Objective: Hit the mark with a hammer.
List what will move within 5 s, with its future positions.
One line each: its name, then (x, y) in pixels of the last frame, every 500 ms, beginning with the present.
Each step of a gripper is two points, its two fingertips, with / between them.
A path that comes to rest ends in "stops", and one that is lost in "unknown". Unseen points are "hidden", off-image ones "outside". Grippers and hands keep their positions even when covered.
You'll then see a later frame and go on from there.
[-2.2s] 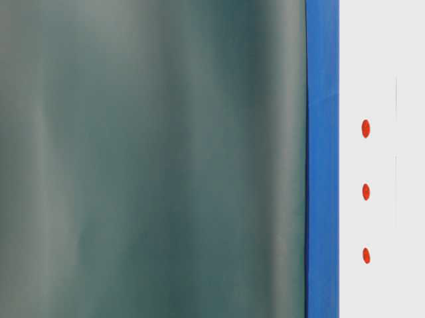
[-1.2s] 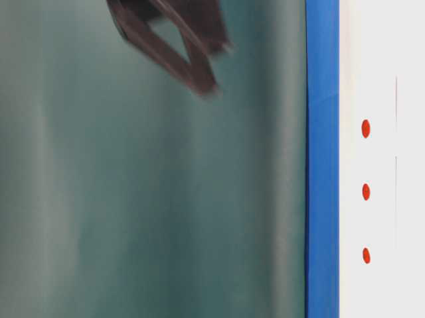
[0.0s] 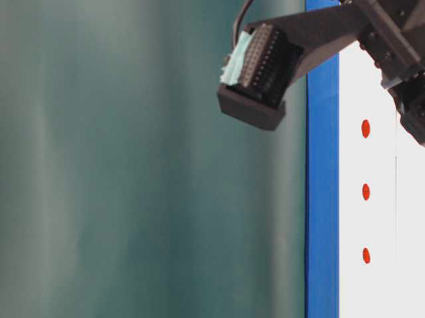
wooden mallet: hidden hidden (384, 228) (311, 217) (286, 204) (239, 197) (199, 197) (179, 201) (173, 202) stops
right gripper: (424, 195)/(424, 169) (424, 197)/(424, 191) (392, 209)/(385, 207) (330, 200)/(313, 200) (300, 201)/(286, 199) (252, 201)/(231, 201) (213, 205)/(187, 206) (195, 211)/(167, 212) (190, 212)/(162, 214) stops

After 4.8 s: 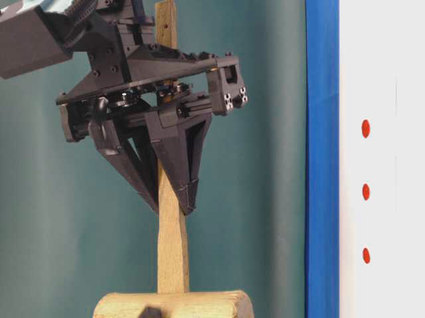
wooden mallet: (173, 202) (173, 201) (175, 201) (183, 202) (195, 201) (207, 199) (209, 199) (209, 199) (229, 198) (237, 180) (237, 167)
right gripper: (190, 212)/(162, 214) (190, 212)/(163, 214) (192, 212)/(165, 214) (195, 201)/(160, 205) (208, 185)/(166, 191) (237, 181)/(200, 185) (240, 182)/(216, 180) (239, 183)/(218, 179) (247, 179)/(226, 175) (251, 158)/(230, 154) (251, 144)/(230, 141)
left gripper: (153, 307)/(166, 315) (159, 274)/(172, 282) (163, 269)/(174, 276) (173, 272)/(182, 277) (186, 277)/(190, 276) (199, 283)/(190, 272) (203, 285)/(191, 272) (201, 284)/(189, 271) (205, 291)/(191, 272) outside outside

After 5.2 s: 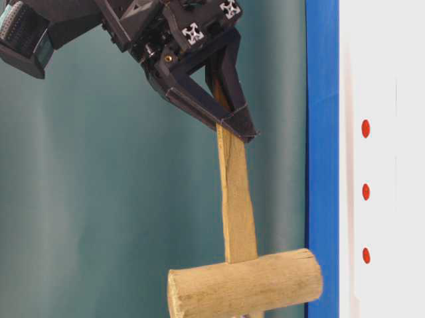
wooden mallet: (236, 162) (226, 162) (278, 166) (269, 146) (223, 118) (278, 111) (247, 85) (213, 56) (214, 53) (213, 64) (213, 79)
right gripper: (251, 140)/(230, 136) (241, 143)/(222, 140) (308, 136)/(291, 134) (298, 114)/(280, 111) (241, 91)/(222, 87) (301, 79)/(283, 76) (272, 53)/(253, 49) (236, 21)/(217, 16) (235, 17)/(216, 12) (233, 29)/(214, 24) (233, 45)/(213, 40)

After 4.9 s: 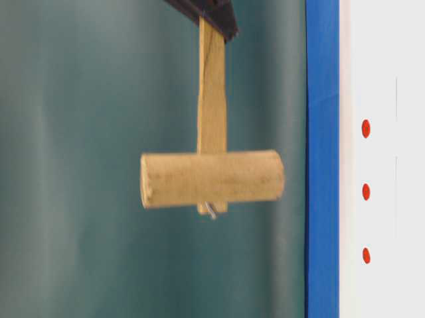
wooden mallet: (212, 73) (216, 100) (221, 128) (224, 149) (224, 149) (225, 149) (225, 149) (238, 156) (247, 166) (223, 175) (215, 188)
right gripper: (232, 38)/(212, 33) (235, 71)/(216, 66) (239, 103)/(219, 99) (242, 129)/(222, 125) (242, 129)/(222, 125) (242, 128)/(222, 124) (243, 128)/(223, 124) (242, 130)/(223, 128) (240, 134)/(219, 136) (233, 138)/(207, 142) (236, 141)/(207, 144)
left gripper: outside outside outside outside (236, 246)/(214, 253) (235, 240)/(215, 246) (233, 234)/(217, 239) (241, 237)/(225, 240) (241, 244)/(235, 248) (207, 251)/(235, 264) (189, 268)/(230, 280)

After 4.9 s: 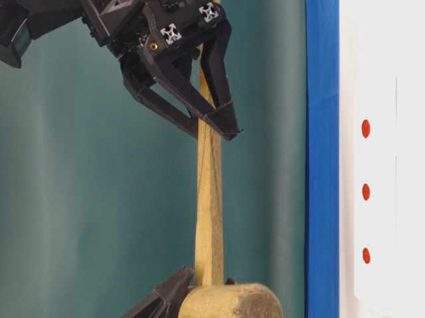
wooden mallet: (216, 187) (215, 191) (217, 192) (227, 188) (237, 176) (236, 140) (262, 146) (310, 163) (395, 179) hidden hidden
right gripper: (233, 138)/(205, 141) (246, 151)/(211, 152) (250, 154)/(231, 158) (253, 152)/(239, 158) (258, 141)/(244, 147) (256, 103)/(243, 110) (289, 100)/(275, 107) (344, 106)/(329, 114) (424, 111)/(416, 119) (424, 122)/(424, 129) (424, 136)/(424, 140)
left gripper: (189, 267)/(230, 280) (188, 270)/(230, 283) (193, 270)/(236, 284) (190, 268)/(246, 288) (199, 290)/(257, 310) outside outside outside outside outside outside

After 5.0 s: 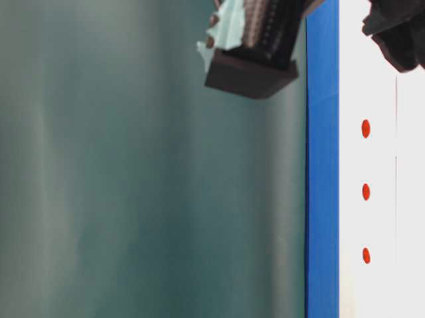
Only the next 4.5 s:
right gripper: (424, 136)/(424, 140) (424, 138)/(424, 137) (365, 130)/(369, 125) (267, 115)/(276, 108) (168, 99)/(183, 91) outside outside outside outside outside

